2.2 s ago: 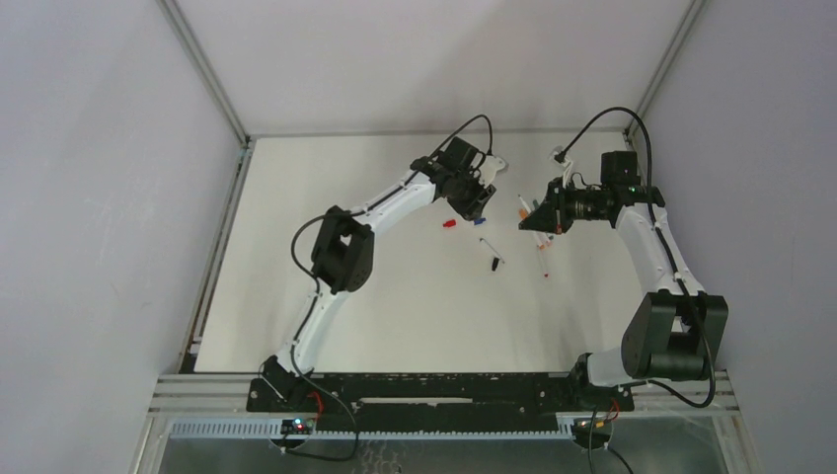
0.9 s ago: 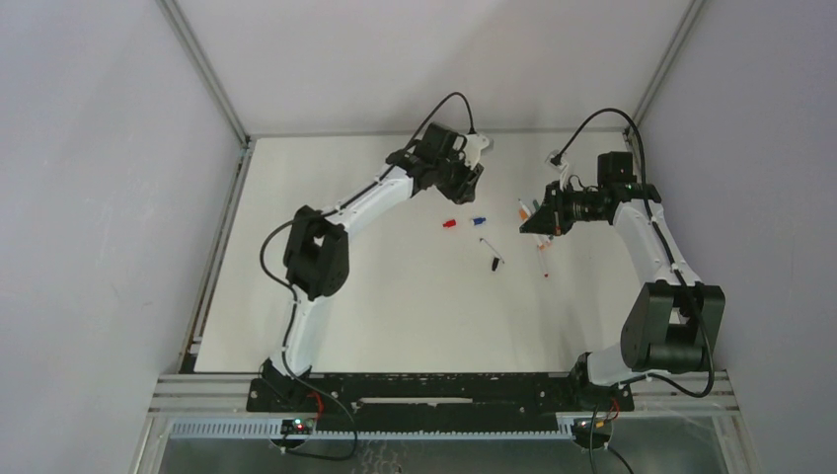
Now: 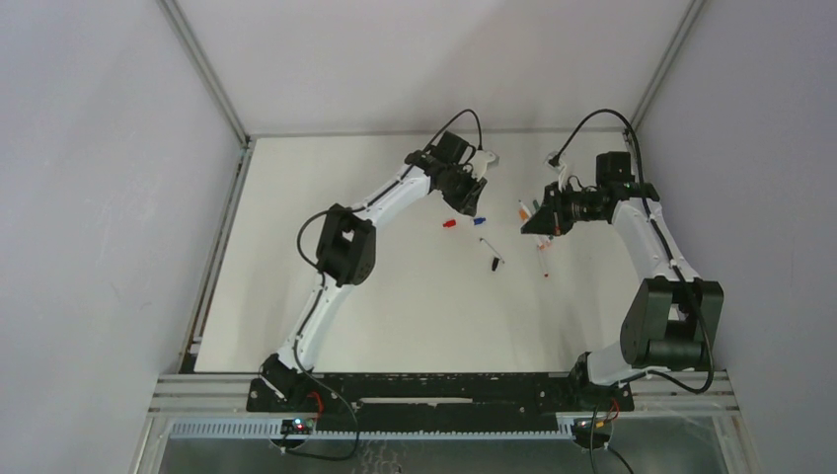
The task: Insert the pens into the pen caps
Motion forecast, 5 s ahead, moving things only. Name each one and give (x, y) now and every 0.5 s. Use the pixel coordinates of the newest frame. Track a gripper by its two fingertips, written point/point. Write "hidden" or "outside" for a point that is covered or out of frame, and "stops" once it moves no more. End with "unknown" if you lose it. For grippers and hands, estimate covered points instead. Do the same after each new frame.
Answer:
white pen with blue tip: (536, 238) (513, 243) (481, 250) (480, 248) (485, 244) (507, 232) (505, 237) (506, 244) stops
robot's left gripper: (470, 208)/(475, 213) (448, 196)/(455, 201) (413, 248)/(420, 252) (403, 290)/(411, 291) (407, 291)/(415, 294) (404, 288)/(414, 291) (407, 271)/(416, 274) (404, 267)/(414, 270) (398, 264)/(408, 269) (381, 263)/(401, 274) (374, 262)/(395, 272)
robot's right gripper: (523, 229)/(524, 228) (509, 242)/(510, 241) (488, 265)/(489, 264) (471, 277)/(472, 276) (488, 261)/(489, 261) (511, 244)/(512, 244) (513, 254)/(514, 253) (513, 255)/(518, 253) (510, 240)/(518, 235) (492, 227)/(490, 211) (478, 224)/(475, 211)

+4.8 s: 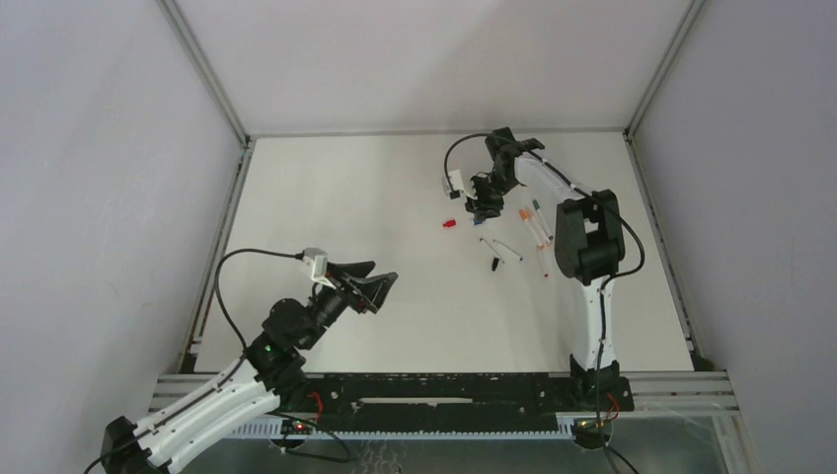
blue pen cap: (479, 220) hidden hidden hidden hidden hidden hidden (405, 282) stops
robot's right gripper: (477, 220)/(474, 207) (480, 227)/(478, 215) (475, 223)/(475, 222) (431, 248)/(431, 248) (404, 279)/(405, 279) (400, 286)/(410, 280) (407, 262)/(418, 256) (474, 217)/(495, 197) (498, 249)/(506, 241) (511, 257)/(519, 251) (514, 253)/(514, 253)

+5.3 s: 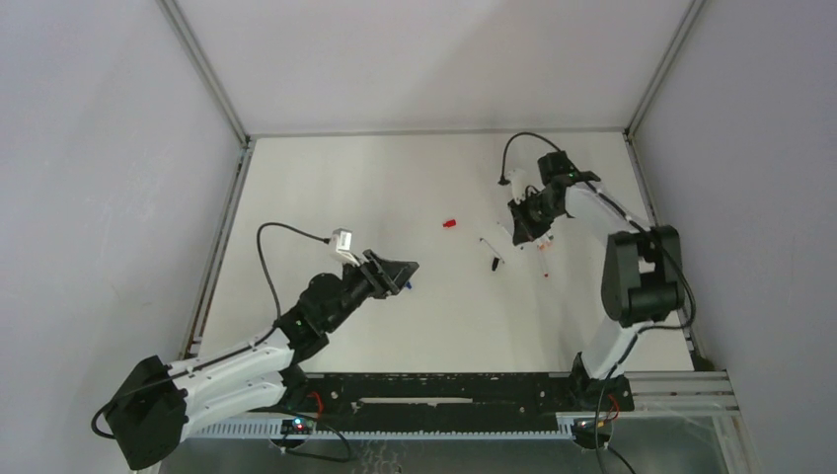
white pen with blue tip: (509, 236) (472, 249) (456, 257) (456, 258) (456, 253) (456, 242) (458, 241) (462, 248) (464, 252) (466, 248) (467, 245)
robot's left gripper: (401, 264)/(416, 263) (408, 243)/(417, 253) (434, 233)/(441, 243) (452, 240)/(452, 240) (447, 230)/(447, 230) (442, 216)/(442, 216) (442, 216)/(444, 217) (431, 220)/(438, 229) (447, 237)/(453, 243) (456, 236)/(456, 236) (454, 233)/(454, 233)
robot's right gripper: (515, 241)/(515, 241) (475, 248)/(475, 248) (461, 264)/(461, 264) (460, 266)/(460, 266) (460, 271)/(456, 263) (446, 269)/(444, 265) (446, 263)/(445, 262) (453, 273)/(452, 271) stops

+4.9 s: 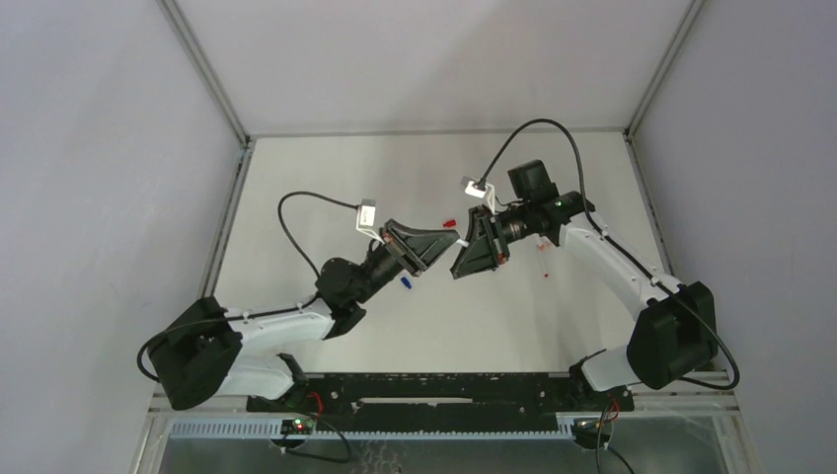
robot's left gripper: (454, 233)/(454, 233) (454, 232)/(454, 232) (456, 234)/(456, 234) (430, 230)/(437, 240) (386, 247)/(406, 250) (397, 273)/(410, 269) (403, 274)/(415, 269) (398, 278)/(410, 272) (400, 281)/(410, 276) stops
robot's right gripper: (454, 276)/(452, 273) (454, 271)/(452, 268) (454, 269)/(453, 268) (454, 271)/(454, 270) (457, 269)/(457, 267) (459, 266)/(459, 265) stops

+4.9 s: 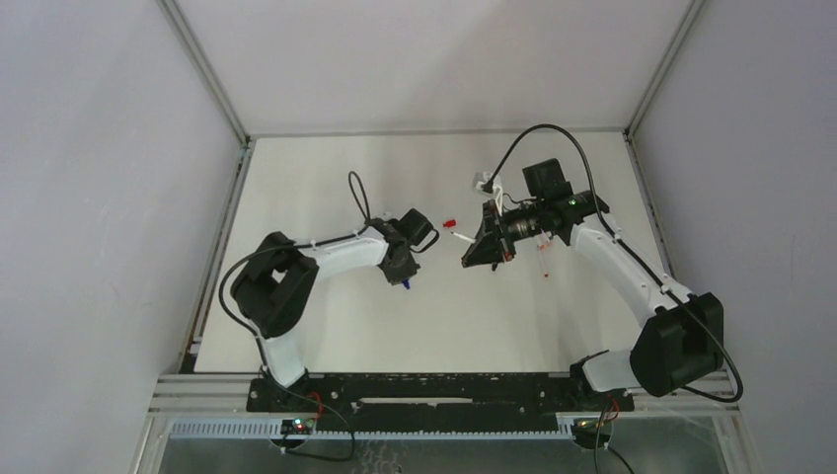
blue pen cap: (405, 283) (403, 287) (401, 250) (394, 222) (395, 214) (403, 211) (411, 212) stops
white pen with blue tip: (468, 240) (469, 241) (464, 246) (460, 242) (455, 235) (441, 232) stops
robot's left gripper: (401, 281)/(407, 278) (401, 283)/(405, 282) (397, 247)/(399, 246) (387, 214)/(387, 215) (384, 209)/(385, 211) (396, 205)/(397, 207) (404, 206)/(404, 209) stops
robot's right gripper: (463, 263)/(463, 261) (464, 264)/(464, 262) (460, 270)/(460, 268) (454, 264)/(454, 262) (444, 265)/(443, 262) (432, 261)/(432, 259) stops

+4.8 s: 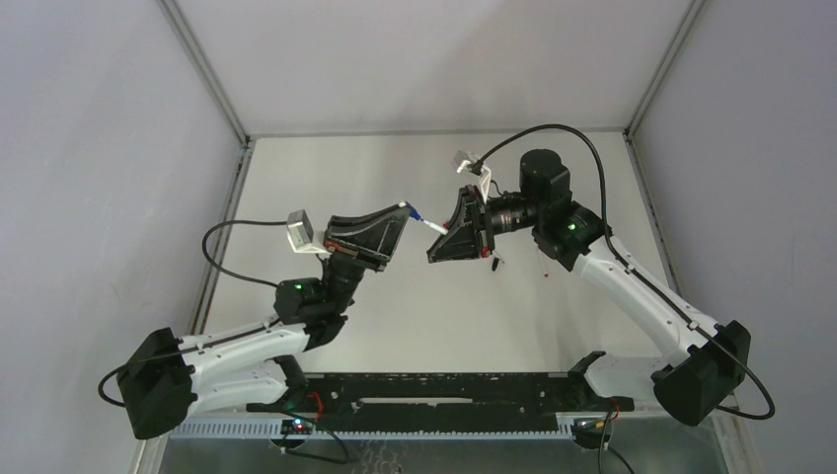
blue pen cap: (412, 211) (412, 212) (413, 212) (415, 212) (416, 210) (419, 205) (422, 199) (426, 198) (435, 212) (435, 227) (433, 233)
white pen with blue tip: (437, 228) (437, 228) (437, 228) (436, 227) (435, 223) (437, 218) (440, 212) (445, 211) (453, 223) (453, 237) (449, 241)
robot's left gripper: (404, 205)/(404, 208) (404, 206)/(404, 208) (405, 206)/(406, 208) (408, 207)/(409, 209) (408, 204)/(409, 206) (412, 196)/(413, 197) (415, 195)/(416, 197) (415, 195)/(420, 208) (388, 204)/(400, 224) (418, 197)/(433, 212) (431, 198)/(441, 207)
robot's right gripper: (430, 260)/(429, 257) (430, 259)/(429, 257) (429, 259)/(429, 257) (429, 258)/(428, 256) (426, 253)/(425, 251) (427, 244)/(427, 241) (430, 240)/(430, 238) (432, 236)/(432, 234) (444, 255)/(444, 252) (444, 266)/(443, 263) (439, 268)/(438, 266)

